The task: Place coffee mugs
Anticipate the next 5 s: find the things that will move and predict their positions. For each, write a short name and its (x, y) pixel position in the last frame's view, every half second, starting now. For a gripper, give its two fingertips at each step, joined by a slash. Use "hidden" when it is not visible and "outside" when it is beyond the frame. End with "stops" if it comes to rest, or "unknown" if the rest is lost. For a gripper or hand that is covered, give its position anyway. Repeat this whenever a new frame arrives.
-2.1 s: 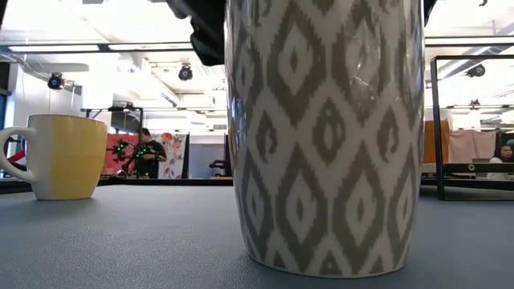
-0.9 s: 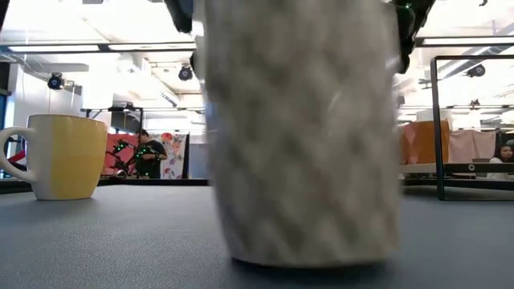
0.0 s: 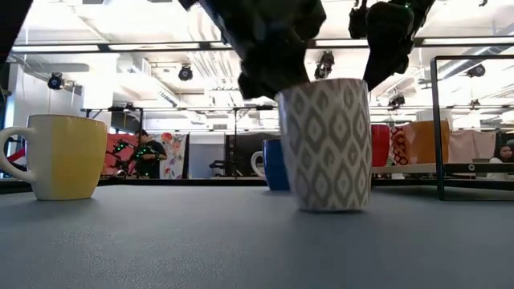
gray diamond-patterned mug: (325, 145) (318, 153) (319, 159) stops
yellow and white mug: (59, 157) (59, 157) (59, 157) (59, 157) (59, 157) (59, 157) (59, 157) (61, 156) (125, 140) (186, 142) (224, 145)
robot's left gripper: (315, 111)/(315, 111) (308, 123)/(308, 123) (305, 137)/(307, 136) (291, 117)/(295, 116) (191, 115)/(195, 112) (97, 107)/(101, 107) (53, 126)/(59, 129) (69, 156)/(71, 158) (131, 136)/(131, 136) (185, 143)/(185, 143) (222, 144)/(222, 144)

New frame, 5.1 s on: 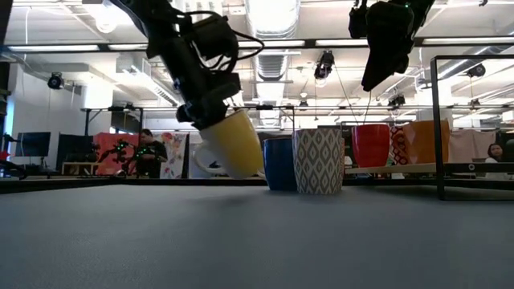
yellow and white mug: (230, 146) (238, 154) (246, 159) (243, 160) (254, 161) (263, 162) stops
robot's left gripper: (227, 146)/(227, 146) (233, 156)/(234, 156) (241, 159)/(242, 159) (243, 156)/(249, 154) (254, 140)/(259, 137) (245, 134)/(250, 131) (167, 101)/(170, 97) outside outside outside outside

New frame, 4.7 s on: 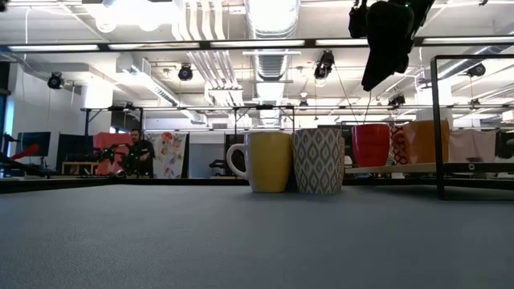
green patterned mug: hidden hidden (125, 138) (217, 134) (243, 146) (259, 159) stops
robot's left gripper: outside outside (126, 127)/(126, 126) (212, 121)/(212, 121) (229, 141)/(229, 141) (250, 139)/(253, 138) (227, 118)/(230, 116) (195, 80)/(197, 76) (180, 99)/(183, 96) (184, 96)/(187, 92) (185, 94)/(188, 90)
robot's right gripper: (365, 85)/(366, 88) (365, 85)/(366, 88) (365, 85)/(366, 88) (365, 85)/(366, 88) (365, 85)/(366, 88) (365, 85)/(366, 88) (365, 85)/(366, 88) (365, 85)/(366, 88) (365, 85)/(366, 88) (340, 86)/(342, 90) (344, 120)/(347, 122)

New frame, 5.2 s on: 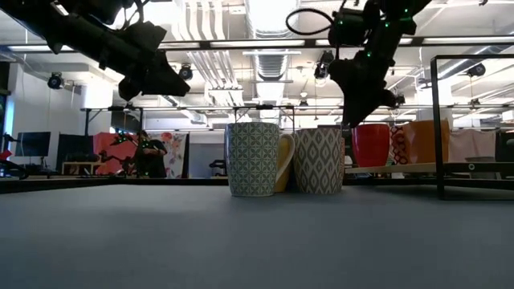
blue mug with white handle: (279, 165) (279, 165) (279, 165) (276, 163) (259, 164) (241, 166) (227, 167) stops
brown starburst-patterned mug: hidden hidden (323, 163) (324, 162) (328, 149) (333, 135) (341, 122) (364, 129) (376, 137) (381, 139) (385, 140)
robot's left gripper: (185, 94)/(188, 91) (185, 94)/(188, 91) (184, 96)/(186, 93) (183, 97)/(185, 95) (185, 82)/(187, 79) (183, 85)/(185, 83) stops
robot's right gripper: (347, 123)/(352, 126) (343, 131)/(348, 133) (337, 142)/(345, 145) (338, 151)/(342, 152) (338, 149)/(339, 149) (331, 131)/(332, 131) (356, 112)/(357, 112) (381, 114)/(381, 114) (392, 123)/(393, 123) (393, 124)/(395, 123) (393, 110)/(397, 109)

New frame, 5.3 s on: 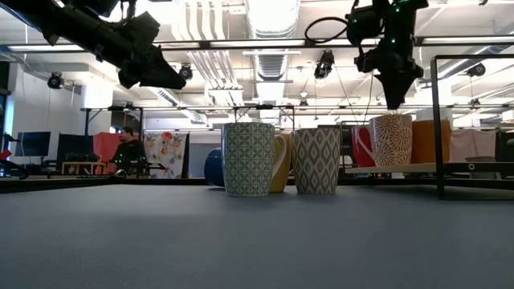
robot's right gripper: (393, 108)/(395, 108) (388, 112)/(391, 113) (388, 119)/(389, 119) (384, 119)/(385, 119) (382, 119)/(382, 119) (376, 119)/(376, 119) (368, 111)/(370, 111) (348, 116)/(352, 118) (331, 130)/(338, 132) (327, 138)/(333, 141) (329, 150)/(331, 150)

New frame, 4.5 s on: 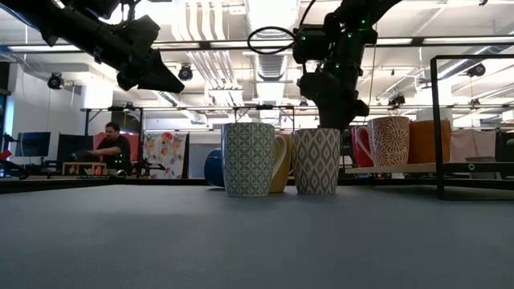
gray diamond-patterned mug: (316, 161) (320, 158) (334, 146) (365, 121) (403, 125) (410, 128) (415, 130) (415, 130) (416, 130) (420, 129) (423, 129)
robot's left gripper: (180, 91)/(182, 89) (180, 91)/(182, 89) (180, 91)/(182, 89) (180, 91)/(182, 89) (180, 91)/(182, 90) (180, 91)/(182, 90) (180, 91)/(182, 90) (180, 91)/(182, 89) (182, 101)/(184, 99) stops
robot's right gripper: (327, 138)/(333, 141) (329, 150)/(331, 150) (344, 137)/(344, 137) (381, 110)/(381, 111) (419, 112)/(421, 112) (435, 113)/(438, 113) (415, 94)/(419, 95) (403, 104)/(399, 104) (398, 108)/(392, 110) (396, 116)/(390, 117) (405, 114)/(405, 114)

